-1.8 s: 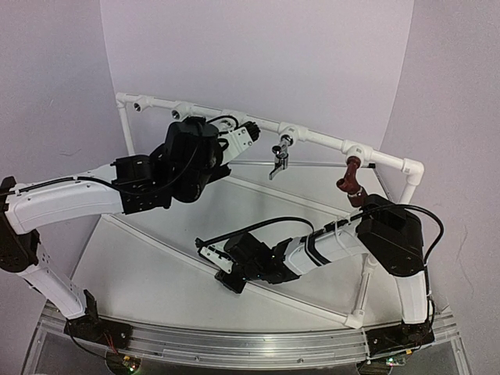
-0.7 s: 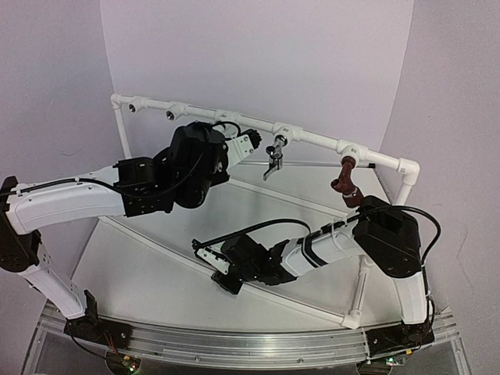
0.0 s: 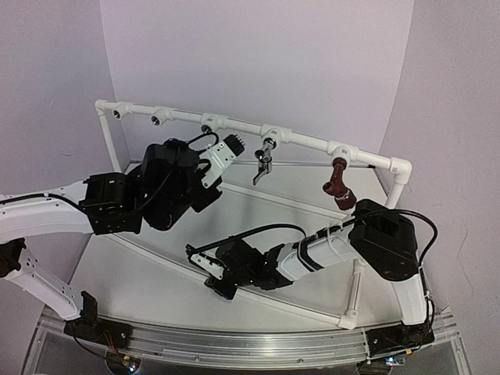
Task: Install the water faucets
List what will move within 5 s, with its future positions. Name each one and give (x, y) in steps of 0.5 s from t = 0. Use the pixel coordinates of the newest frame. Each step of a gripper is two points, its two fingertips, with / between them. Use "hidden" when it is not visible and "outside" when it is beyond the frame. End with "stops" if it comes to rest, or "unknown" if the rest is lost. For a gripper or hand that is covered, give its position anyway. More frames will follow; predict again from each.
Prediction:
white plastic faucet: (202, 154) (190, 154) (183, 153) (185, 151) (186, 149) (188, 147) (189, 145) (190, 143) (192, 141) (193, 139) (194, 137)
left gripper: (208, 155)/(198, 154) (197, 152)/(195, 159) (191, 149)/(194, 161) (192, 148)/(195, 159) (194, 147)/(196, 157) (195, 145)/(198, 155) (196, 144)/(199, 153) (197, 143)/(200, 151) (198, 142)/(202, 149) (200, 140)/(203, 147) (201, 139)/(205, 145)

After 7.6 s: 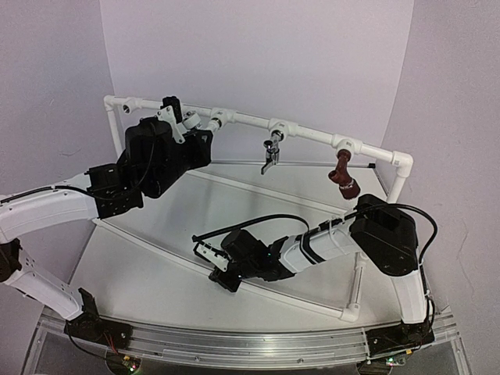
white plastic faucet: (202, 127) (205, 127) (209, 129) (186, 124) (168, 122) (191, 145) (189, 138) stops
left gripper: (207, 132)/(212, 135) (211, 134)/(210, 135) (216, 135)/(207, 134) (193, 128)/(192, 131) (176, 124)/(181, 130) (198, 142)/(200, 154) (194, 134)/(199, 145) (196, 132)/(200, 143) stops

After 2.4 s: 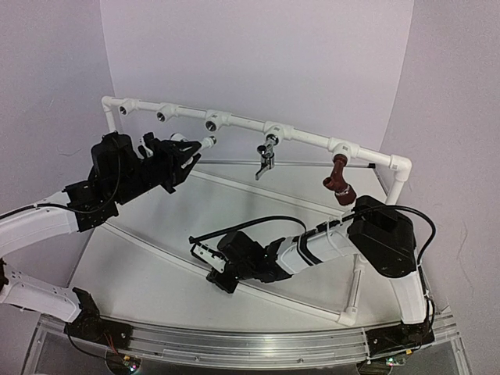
white plastic faucet: (191, 146) (189, 139) (190, 137) (191, 137) (191, 136) (191, 135) (191, 134) (191, 132) stops
left gripper: (198, 144)/(200, 155) (195, 136)/(199, 147) (196, 132)/(200, 143) (197, 132)/(201, 143) (199, 132)/(202, 142) (200, 132)/(202, 142) (201, 132)/(203, 140) (201, 132)/(204, 138) stops

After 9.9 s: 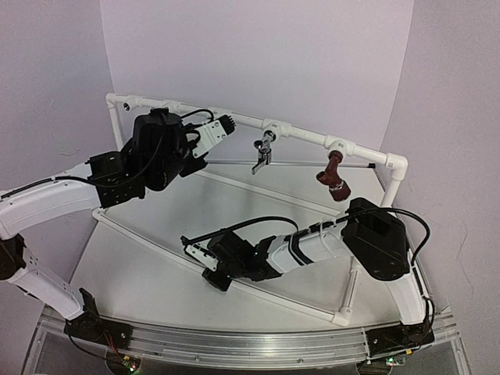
white plastic faucet: (202, 132) (202, 133) (189, 133) (168, 137) (169, 138) (179, 137) (184, 138) (190, 139) (189, 135) (189, 135) (190, 140)
left gripper: (207, 138)/(198, 134) (207, 139)/(198, 134) (196, 137)/(190, 137) (179, 136)/(176, 144) (177, 133)/(179, 145) (183, 129)/(189, 141) (187, 131)/(193, 142) (193, 132)/(198, 143) (191, 127)/(197, 139) (191, 128)/(197, 139) (191, 134)/(197, 144)

